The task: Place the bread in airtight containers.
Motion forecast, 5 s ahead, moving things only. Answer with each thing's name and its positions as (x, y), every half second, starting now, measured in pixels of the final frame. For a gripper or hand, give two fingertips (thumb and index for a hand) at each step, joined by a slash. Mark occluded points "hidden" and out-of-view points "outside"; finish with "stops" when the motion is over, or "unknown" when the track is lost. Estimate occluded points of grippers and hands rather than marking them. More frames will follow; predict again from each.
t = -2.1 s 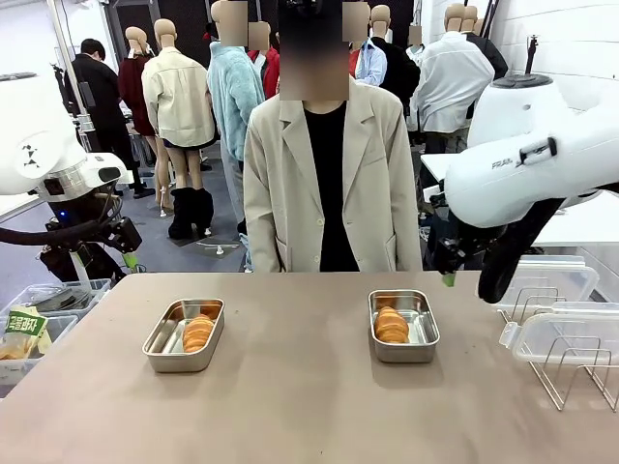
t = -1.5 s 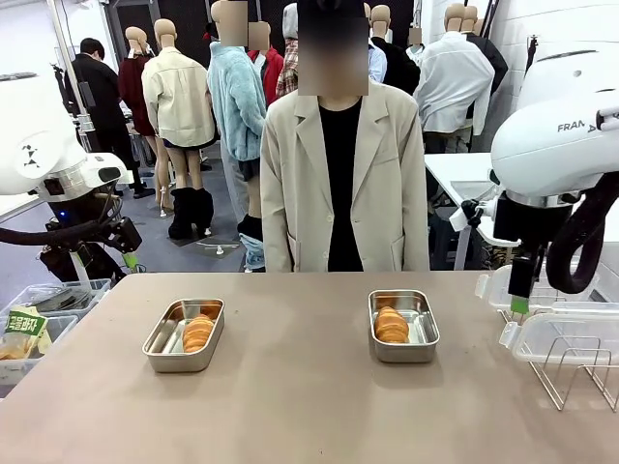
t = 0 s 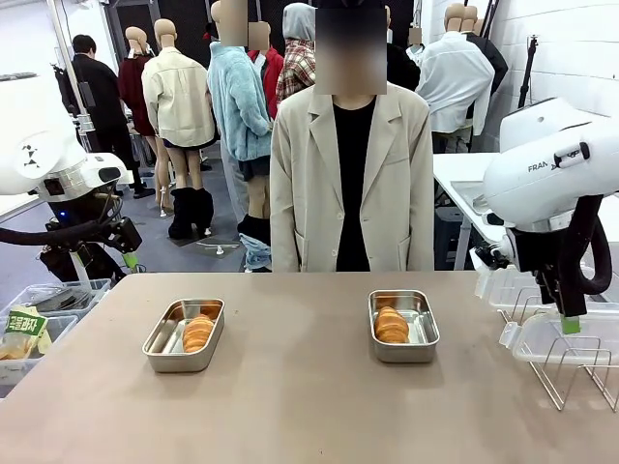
clear plastic lid: (574, 337) (575, 337) (575, 334) (572, 330) (554, 307) (496, 246) (425, 208) (390, 191) (384, 188) (391, 189) (402, 194)
hand on the right: outside outside outside outside outside (385, 255)/(383, 262) (388, 239)/(383, 247) (398, 207)/(389, 215) (405, 190)/(395, 199) (408, 192)/(397, 200) (410, 196)/(402, 204)
robot's right gripper: (551, 305)/(571, 333) (553, 313)/(564, 331) (556, 320)/(558, 324) (551, 319)/(553, 322) (544, 296)/(546, 299) (481, 228)/(483, 233) (399, 195)/(400, 199) (376, 179)/(376, 183) (369, 179)/(369, 182) (378, 179)/(378, 189) (435, 156)/(438, 183)

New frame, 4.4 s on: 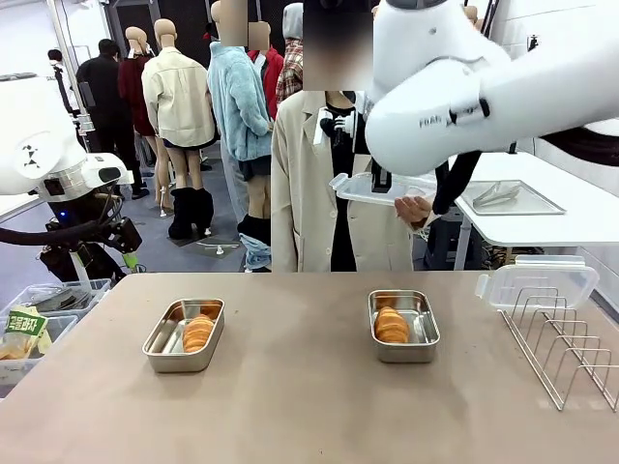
clear plastic lid: (388, 188) (403, 193) (397, 196) (392, 199) (384, 209) (372, 239) (365, 235) (342, 236) (290, 260) (237, 292) (184, 324)
hand on the left: outside outside outside outside outside (324, 236)/(319, 243) (345, 224)/(354, 230) (320, 227)/(320, 240) (270, 253)/(256, 264) (217, 285)/(201, 293) (164, 316)/(145, 323)
hand on the right: (407, 190)/(396, 199) (411, 196)/(403, 204) (406, 197)/(397, 205) (400, 198)/(391, 207) (394, 202)/(384, 211) (390, 213)/(378, 224) (390, 214)/(383, 233) (370, 232)/(371, 248) (318, 251)/(327, 263) (268, 281)/(277, 294) (218, 311)/(228, 324)
robot's right gripper: (376, 180)/(375, 186) (419, 158)/(421, 182) (514, 178)/(524, 204) (547, 225)/(560, 245) (542, 243)/(552, 266) (543, 248)/(555, 271) stops

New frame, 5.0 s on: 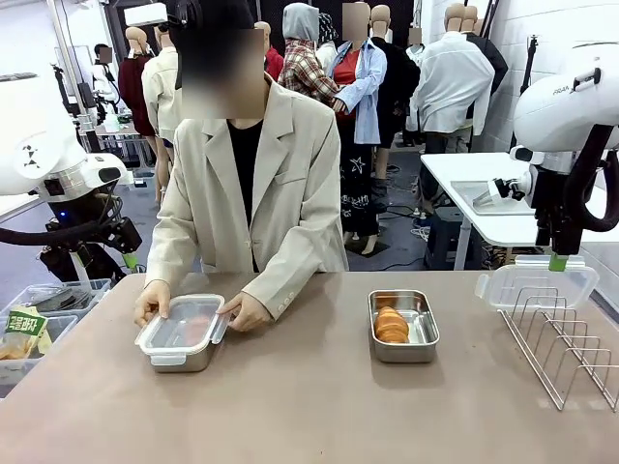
clear plastic lid: (184, 324) (189, 319) (193, 315) (197, 311) stops
stainless steel container: (184, 335) (189, 331) (193, 326) (197, 322) stops
croissant: (197, 334) (202, 329) (207, 324) (211, 320) stops
hand on the left: (164, 316)/(145, 323) (169, 313)/(148, 327) (173, 311)/(151, 330) (184, 305)/(162, 330) (211, 288)/(198, 312) (216, 288)/(205, 304) (231, 287)/(222, 300) (281, 277)/(274, 288) outside outside outside
hand on the right: (218, 311)/(228, 324) (211, 306)/(218, 325) (205, 301)/(208, 326) (200, 299)/(197, 328) (192, 313)/(182, 337) (188, 323)/(184, 345) (227, 311)/(227, 330) (355, 277)/(359, 289) outside outside outside
robot's right gripper: (543, 247)/(555, 270) (543, 247)/(555, 270) (543, 247)/(555, 270) (543, 247)/(555, 270) (543, 247)/(555, 270) (543, 247)/(555, 270) (543, 247)/(555, 270) (542, 248)/(554, 271) (536, 248)/(548, 273) (529, 255)/(541, 280) (524, 261)/(533, 281)

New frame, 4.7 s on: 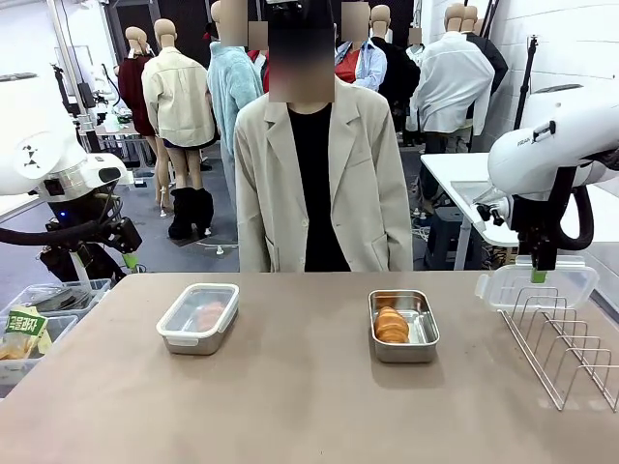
clear plastic lid: (541, 286) (541, 283) (541, 280) (535, 270) (510, 233) (484, 196) (447, 173) (416, 177) (409, 183) (419, 189) (428, 189)
hand on the right: outside outside outside outside outside outside (430, 200)/(422, 216) (446, 174)/(431, 185) (437, 176)/(422, 184) (435, 186)/(424, 194) (428, 189)/(421, 199)
robot's right gripper: (525, 257)/(537, 282) (526, 265)/(533, 279) (529, 270)/(530, 273) (533, 262)/(534, 264) (537, 215)/(538, 218) (496, 177)/(498, 181) (444, 161)/(446, 166) (409, 169)/(410, 173) (413, 163)/(416, 174) (458, 152)/(469, 178) (543, 210)/(567, 234)

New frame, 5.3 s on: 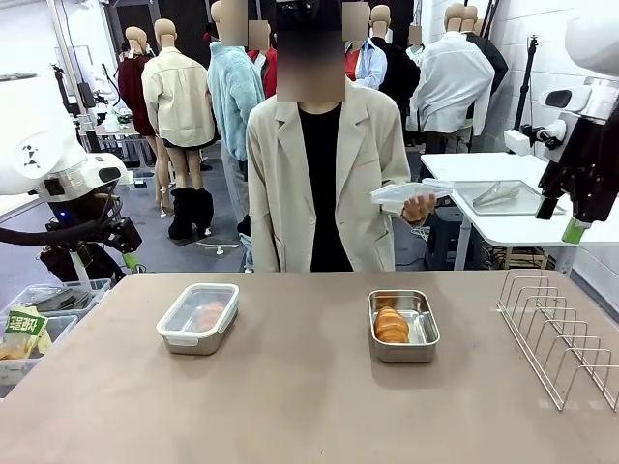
clear plastic lid: (411, 192) (396, 192) (393, 211) (393, 234) (399, 227) (406, 310) stops
hand on the left: outside outside outside (377, 224)/(386, 225) (379, 233)/(375, 243) (376, 304)/(357, 315) (370, 311)/(356, 321) (373, 317)/(362, 327) (381, 322)/(373, 334) (416, 337)/(405, 356) (423, 338)/(412, 355)
hand on the right: (414, 192)/(405, 202) (403, 191)/(395, 200) (407, 199)/(396, 212) (415, 210)/(400, 227) (432, 246)/(431, 262) (432, 299)/(449, 309) (438, 306)/(450, 318) (433, 313)/(445, 323) (422, 312)/(432, 320) (391, 286)/(396, 295) (395, 286)/(398, 295)

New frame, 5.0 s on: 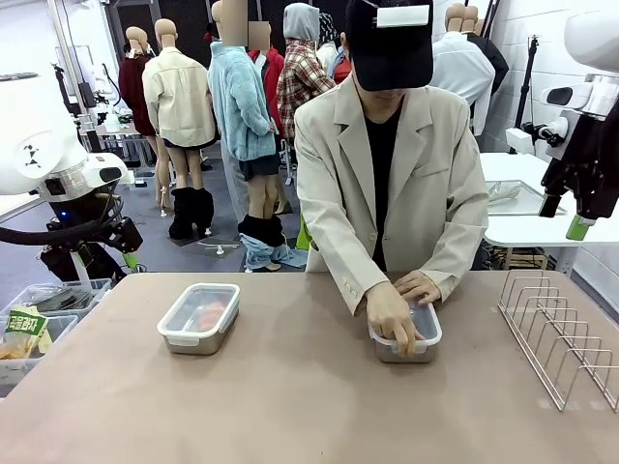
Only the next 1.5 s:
hand on the left: (423, 338)/(412, 355) (363, 269)/(353, 279) outside outside
hand on the right: (395, 286)/(398, 295) (392, 256)/(398, 262) outside outside

